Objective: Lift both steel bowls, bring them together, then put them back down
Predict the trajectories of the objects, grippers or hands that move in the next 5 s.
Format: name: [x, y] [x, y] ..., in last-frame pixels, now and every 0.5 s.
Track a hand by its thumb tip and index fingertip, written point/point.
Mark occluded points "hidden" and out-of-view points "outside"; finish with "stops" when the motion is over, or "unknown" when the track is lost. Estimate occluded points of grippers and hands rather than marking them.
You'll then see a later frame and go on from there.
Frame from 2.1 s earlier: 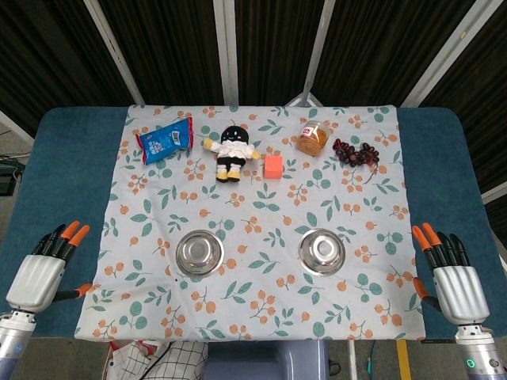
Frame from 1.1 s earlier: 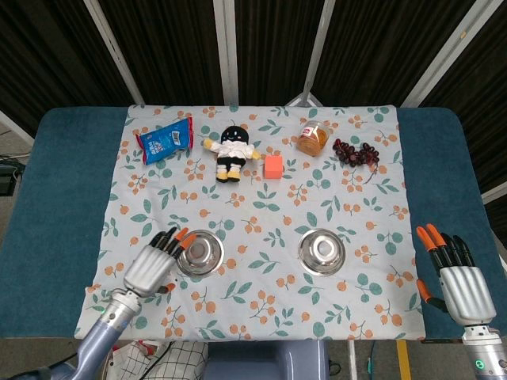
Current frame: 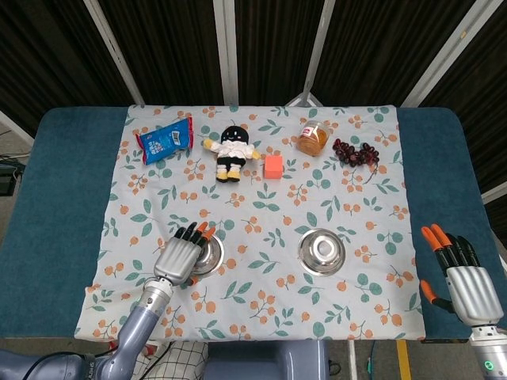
steel bowl: [200, 253] [200, 253] [201, 255] [202, 241] [183, 235] [173, 235] [172, 234] [168, 232] [166, 231] [170, 232] [188, 234]
steel bowl: [322, 252] [322, 252] [322, 252] [322, 252] [322, 252] [322, 252] [322, 252] [321, 252] [321, 252] [318, 252] [325, 238]
left robot hand: [195, 279]/[215, 228] [196, 279]/[212, 231] [197, 278]/[214, 234] [200, 266]/[213, 217] [181, 262]/[193, 209] [172, 263]/[182, 208] [171, 261]/[181, 206] [168, 258]/[176, 204] [166, 257]/[174, 203] [170, 257]/[179, 205] [188, 261]/[197, 208]
right robot hand: [421, 281]/[423, 228] [422, 280]/[425, 226] [422, 281]/[424, 227] [413, 282]/[412, 229] [375, 288]/[362, 237] [341, 281]/[323, 234] [336, 275]/[317, 232] [332, 273]/[313, 230] [331, 272]/[311, 230] [328, 272]/[311, 230] [330, 260]/[322, 214]

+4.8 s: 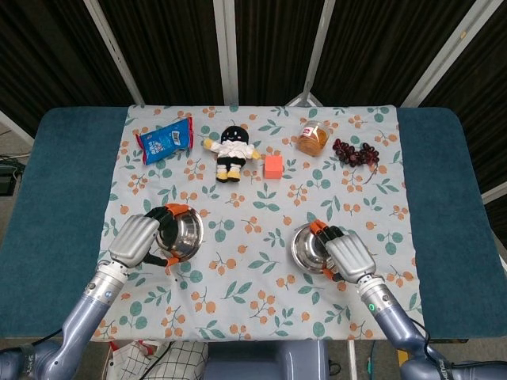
steel bowl: [179, 234] [201, 235] [219, 236] [234, 239] [254, 248] [264, 256] [261, 258] [253, 253] [264, 256] [269, 260] [242, 256]
steel bowl: [314, 249] [340, 222] [347, 215] [325, 231] [302, 243] [288, 253] [284, 251] [299, 239] [286, 258] [288, 256] [310, 237]
left robot hand: [178, 260]/[189, 207] [202, 264]/[210, 208] [220, 266]/[228, 208] [235, 269]/[243, 212] [252, 278]/[264, 222] [259, 284]/[275, 231] [257, 286]/[273, 232] [250, 282]/[266, 228] [259, 283]/[276, 231] [264, 289]/[282, 237] [239, 286]/[256, 231]
right robot hand: [323, 270]/[311, 225] [340, 245]/[339, 199] [344, 237]/[351, 192] [326, 253]/[334, 210] [302, 265]/[309, 222] [288, 277]/[295, 231] [284, 275]/[293, 231] [303, 262]/[314, 224] [285, 281]/[295, 238] [287, 282]/[297, 237] [312, 263]/[311, 212]

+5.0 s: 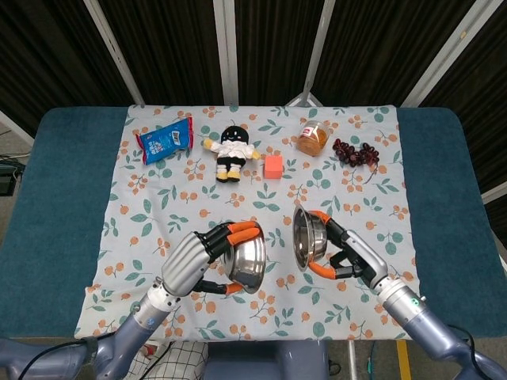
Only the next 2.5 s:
steel bowl: [245, 256] [204, 254] [196, 256] stops
steel bowl: [308, 237] [339, 227] [330, 249] [330, 258] stops
left robot hand: [242, 287]/[259, 231] [201, 278]/[218, 229] [191, 278]/[210, 234] [189, 279]/[212, 230] [198, 282]/[220, 230] [142, 297]/[155, 243]
right robot hand: [310, 264]/[310, 212] [347, 250]/[335, 204] [343, 269]/[322, 231] [343, 277]/[321, 236] [332, 282]/[319, 234] [379, 289]/[374, 236]

